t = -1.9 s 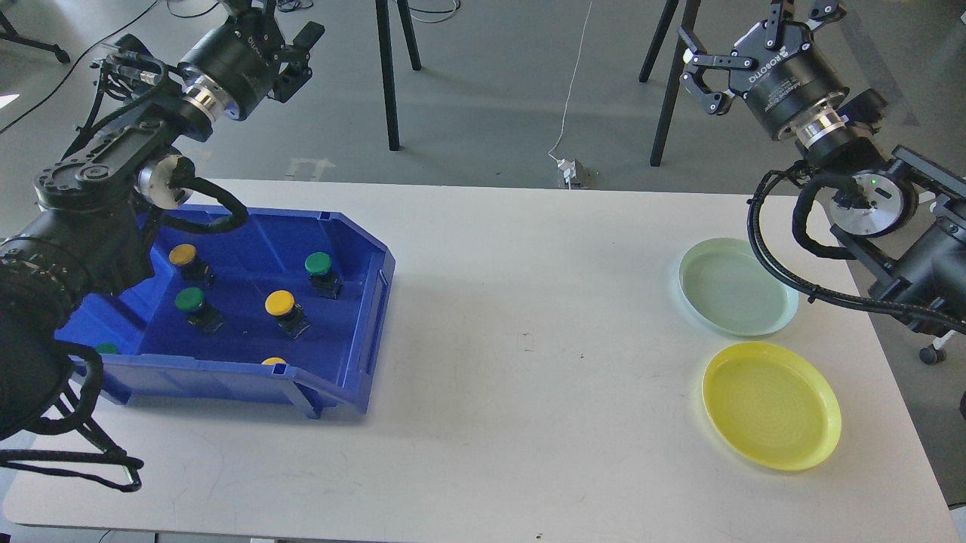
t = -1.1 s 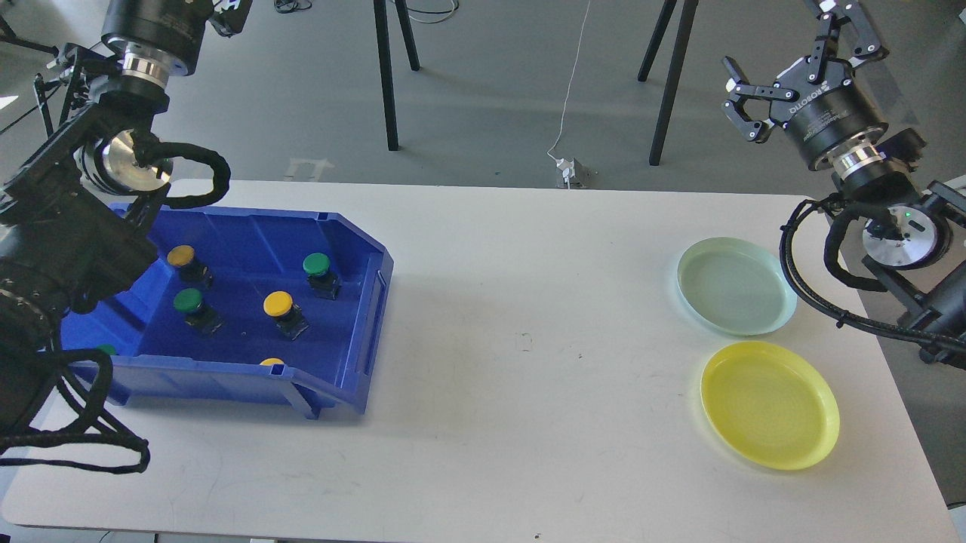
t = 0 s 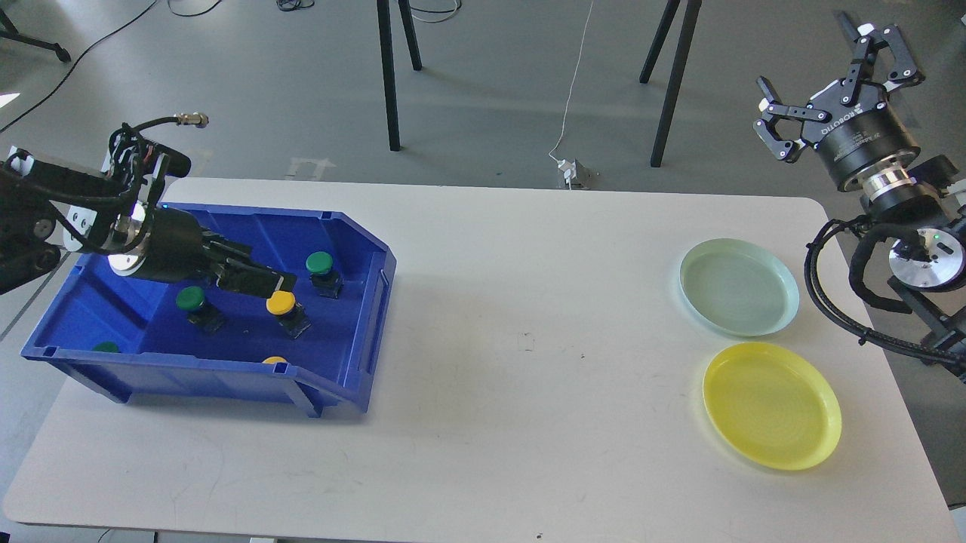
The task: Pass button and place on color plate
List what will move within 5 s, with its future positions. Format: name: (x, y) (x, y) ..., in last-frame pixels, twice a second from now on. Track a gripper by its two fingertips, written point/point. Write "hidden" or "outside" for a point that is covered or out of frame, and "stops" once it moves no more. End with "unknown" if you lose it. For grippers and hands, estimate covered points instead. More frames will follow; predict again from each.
yellow push button: (287, 312) (287, 312) (287, 312) (287, 312) (281, 298) (268, 263) (321, 174) (479, 152) (516, 153) (513, 149) (510, 144)
robot's left gripper: (290, 270)/(246, 248) (272, 298)/(225, 277) (295, 302)/(249, 281) (311, 316)/(266, 296) (300, 313)/(284, 306) (274, 296)/(271, 295) (287, 162)/(284, 163) (512, 160)/(511, 165) (508, 142)/(507, 148) stops
robot's right gripper: (841, 18)/(765, 76) (854, 24)/(778, 81) (856, 32)/(781, 88) (855, 40)/(781, 95) (856, 43)/(782, 97) (857, 44)/(783, 98) (867, 43)/(790, 96) (719, 51)/(664, 125) (598, 123)/(557, 195) (567, 114)/(527, 184) (553, 110)/(525, 157)

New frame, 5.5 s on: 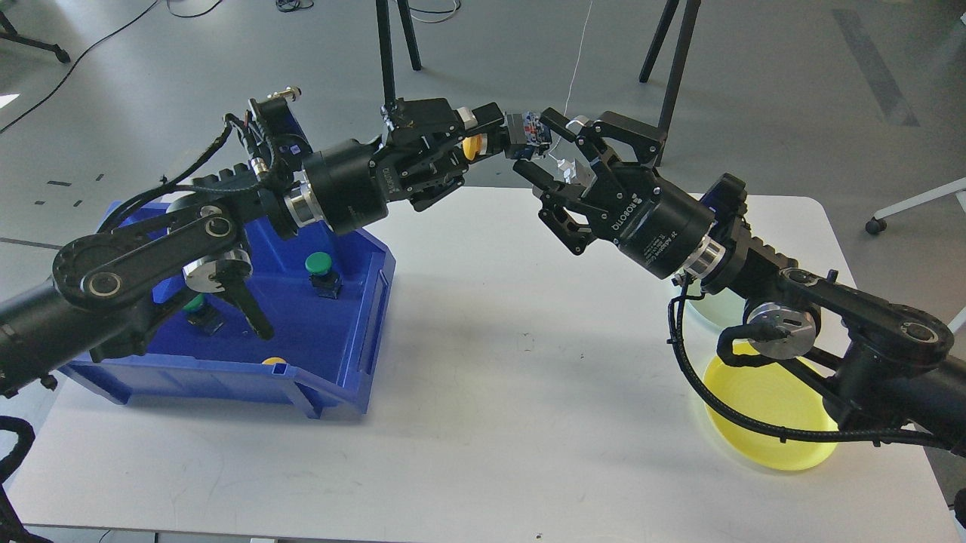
yellow push button: (507, 139) (510, 143) (509, 143) (508, 140) (514, 140) (555, 151) (732, 278) (807, 373) (791, 408) (786, 415) (786, 415)
robot's left gripper: (502, 137)/(502, 143) (502, 137)/(501, 143) (501, 137)/(501, 143) (502, 138)/(501, 143) (493, 116)/(493, 161) (486, 105)/(489, 157) (487, 105)/(490, 157) (488, 105)/(491, 158) (488, 101)/(493, 157) (270, 58)/(274, 113) (215, 232)/(171, 232)
robot's right gripper: (546, 116)/(521, 161) (539, 118)/(511, 170) (532, 122)/(512, 158) (525, 130)/(515, 149) (523, 140)/(522, 141) (551, 141)/(551, 142) (761, 246)/(761, 246) (826, 381)/(817, 385) (827, 383)/(782, 406) (859, 249)/(781, 284) (832, 112)/(752, 164)

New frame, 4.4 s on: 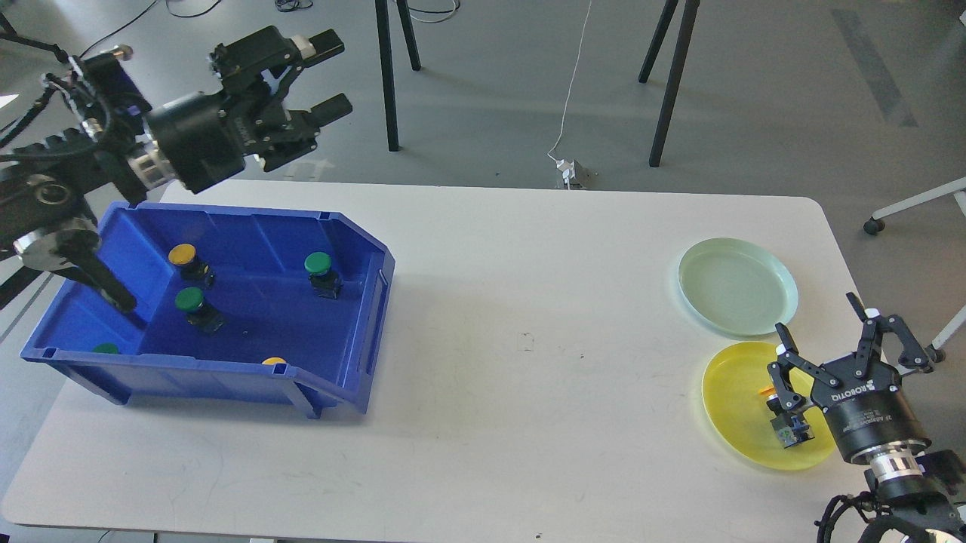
green push button: (199, 311) (199, 311) (201, 309) (201, 308) (201, 308) (202, 308) (203, 308) (206, 292) (242, 203) (377, 160) (465, 144)
robot's left gripper: (305, 50)/(314, 108) (215, 220)/(172, 222) (216, 303)/(167, 296) (215, 311)/(166, 306) (211, 304)/(161, 301) (214, 304)/(172, 302) (204, 302)/(187, 302) (205, 296)/(201, 295) (223, 198)/(219, 199) (376, 91)/(377, 97) (454, 143)/(455, 147)
robot's right gripper: (857, 279)/(782, 311) (832, 111)/(751, 162) (842, 130)/(761, 180) (842, 132)/(762, 182) (842, 138)/(762, 187) (845, 142)/(764, 191) (845, 145)/(764, 193) (847, 147)/(766, 195) (845, 151)/(765, 199) (757, 155)/(707, 213) (618, 124)/(600, 180)

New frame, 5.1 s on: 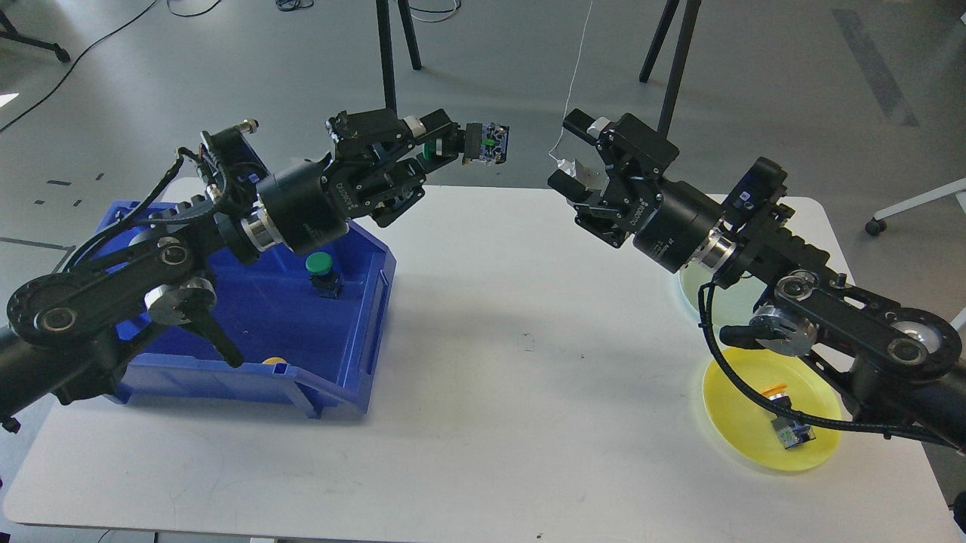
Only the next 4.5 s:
green push button: (466, 145) (464, 142) (459, 140) (458, 142) (459, 143) (466, 148) (525, 158) (647, 206) (769, 253) (759, 281)
robot's left gripper: (453, 140)/(454, 145) (450, 138)/(451, 143) (448, 137)/(449, 142) (444, 136)/(445, 141) (444, 136)/(446, 146) (435, 121)/(444, 165) stops
robot's right gripper: (575, 121)/(559, 175) (505, 111)/(491, 166) (479, 104)/(467, 157) (474, 111)/(467, 143) (470, 116)/(466, 137) (471, 124)/(468, 135) (561, 127)/(558, 135) (800, 200)/(801, 206) (810, 246)/(816, 257) (782, 239)/(800, 271)

